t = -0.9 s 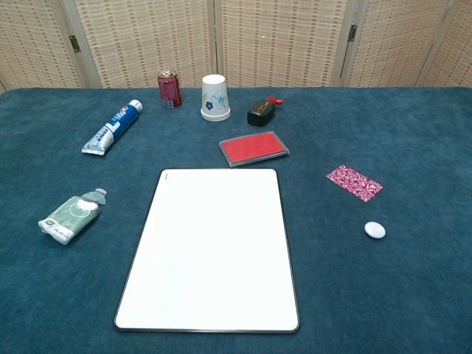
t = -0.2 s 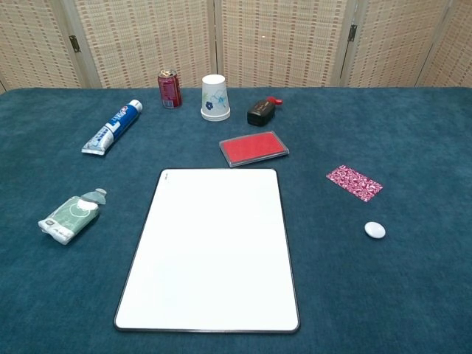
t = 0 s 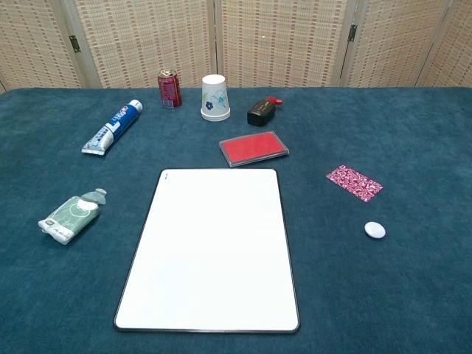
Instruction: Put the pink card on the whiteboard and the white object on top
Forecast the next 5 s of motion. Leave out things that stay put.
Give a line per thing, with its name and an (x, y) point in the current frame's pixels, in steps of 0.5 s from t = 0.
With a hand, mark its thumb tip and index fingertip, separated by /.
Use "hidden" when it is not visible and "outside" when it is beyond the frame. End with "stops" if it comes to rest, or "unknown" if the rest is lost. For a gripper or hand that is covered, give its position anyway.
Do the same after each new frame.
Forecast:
pink patterned card: (355, 183) (355, 183) (355, 183) (355, 183) (355, 183) (355, 183) (355, 183) (350, 182) (308, 182) (260, 197) (238, 208)
right robot hand: outside outside (448, 198)/(436, 157) (410, 184)/(400, 148) (383, 186)/(339, 146) (376, 201)/(328, 165) (373, 200)/(330, 169) (365, 198)/(325, 172) (319, 200)/(281, 178) (277, 209)/(231, 179) (276, 202)/(220, 161)

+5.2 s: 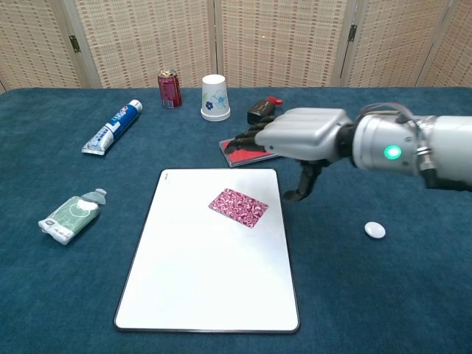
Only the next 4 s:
white round magnet: (375, 230) (375, 230) (375, 230) (376, 231) (376, 231) (373, 228) (353, 217) (280, 203) (249, 205)
right robot hand: (284, 195)/(226, 151) (366, 206)/(322, 169) (403, 243)/(368, 217) (392, 243)/(362, 220) (386, 241)/(364, 224) (380, 237)/(364, 223) (360, 226)/(344, 212) (286, 210)/(272, 197) (255, 204)/(236, 192)

